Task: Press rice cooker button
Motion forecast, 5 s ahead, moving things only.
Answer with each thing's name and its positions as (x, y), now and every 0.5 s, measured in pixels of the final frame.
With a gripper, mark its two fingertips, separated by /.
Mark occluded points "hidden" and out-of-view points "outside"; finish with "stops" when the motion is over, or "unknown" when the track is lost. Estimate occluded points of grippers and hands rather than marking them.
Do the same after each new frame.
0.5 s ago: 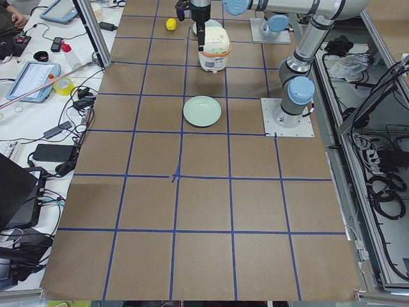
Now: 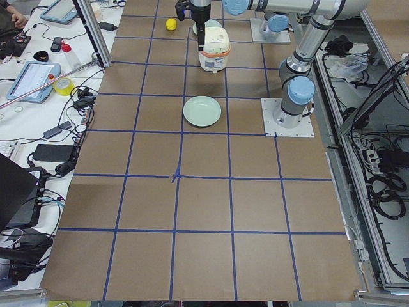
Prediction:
right gripper: outside outside outside outside outside (208, 18)/(208, 17) (208, 20)/(208, 19) (209, 24)/(209, 23) (210, 28)/(210, 26) stops

